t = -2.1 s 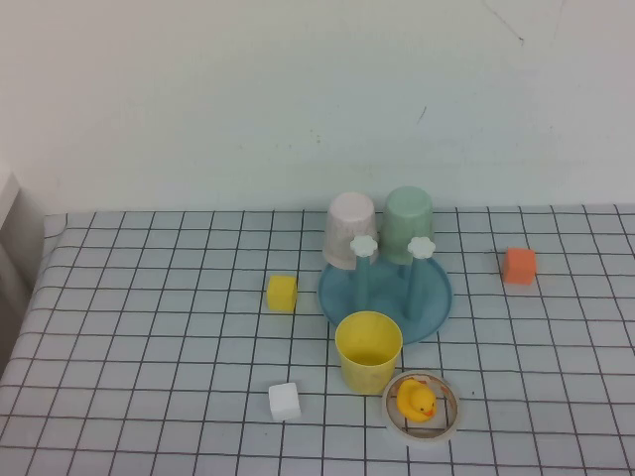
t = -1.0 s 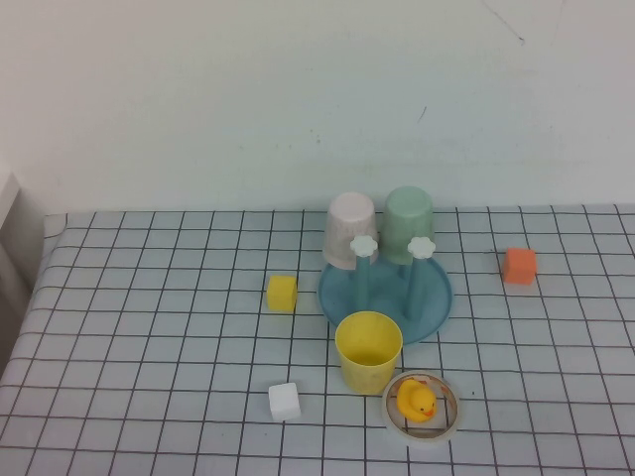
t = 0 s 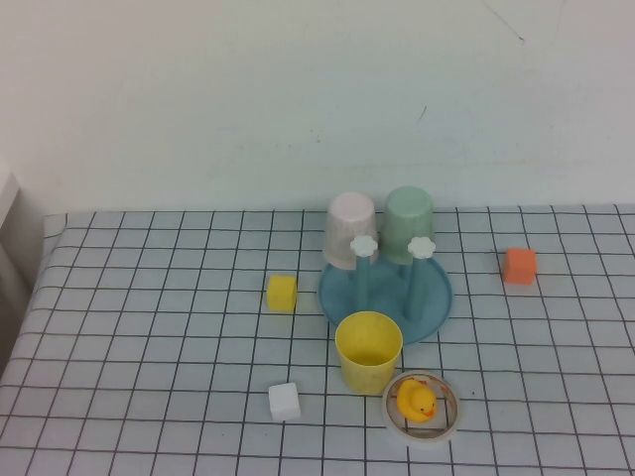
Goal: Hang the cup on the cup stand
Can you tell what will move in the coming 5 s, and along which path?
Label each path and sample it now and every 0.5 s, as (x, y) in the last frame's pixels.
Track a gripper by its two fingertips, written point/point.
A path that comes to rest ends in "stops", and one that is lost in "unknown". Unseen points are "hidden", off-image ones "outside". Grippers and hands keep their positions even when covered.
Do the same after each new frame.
yellow plastic cup: (368, 352) (368, 352) (368, 352) (368, 352) (368, 352) (369, 353) (369, 355) (369, 360) (335, 220) (187, 202) (81, 262)
robot's left gripper: outside outside outside outside outside outside outside outside outside (52, 327)/(52, 325) (37, 331)/outside
robot's right gripper: outside outside outside (561, 386)/(561, 386) (399, 349)/(426, 327) (375, 341)/(405, 323) (386, 352)/(399, 344) (388, 348)/(389, 348) (360, 202)/(361, 201) (210, 152)/(211, 150) (131, 203)/(133, 201)

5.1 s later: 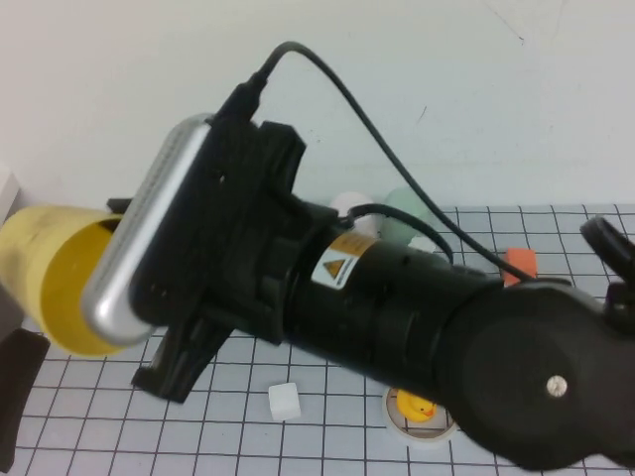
yellow plastic cup: (62, 278) (8, 334) (12, 347) (19, 335) (22, 300) (152, 259) (283, 217) (366, 199) (377, 215) (376, 227) (367, 238)
robot's left gripper: (37, 331)/outside (6, 321)/outside outside outside outside (134, 113)/(178, 108) (309, 88)/(344, 144) (401, 155)/(423, 201) (412, 161)/(436, 197) (404, 189)/(427, 221) (388, 192)/(414, 222)
robot's right gripper: (112, 215)/(114, 212) (16, 276)/(18, 272) (39, 269)/(40, 266) (38, 319)/(61, 269) (68, 425)/(98, 313) outside outside outside outside stops

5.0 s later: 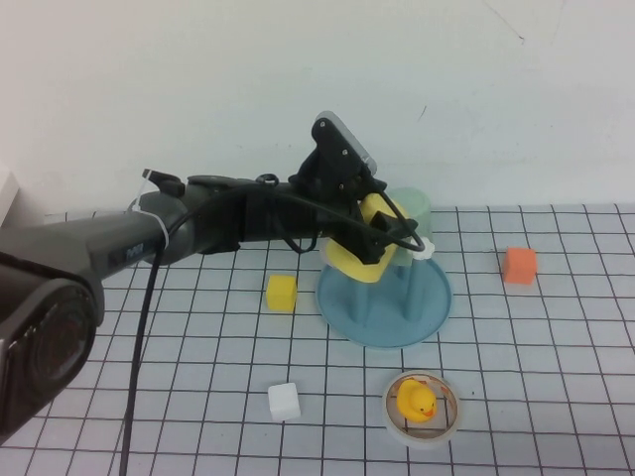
yellow plastic cup: (367, 238) (372, 266) (361, 267) stops
robot's left gripper: (388, 192)/(414, 222) (374, 161)/(407, 196) outside outside outside outside (31, 426)/(31, 426) (49, 470)/(49, 470) outside outside outside

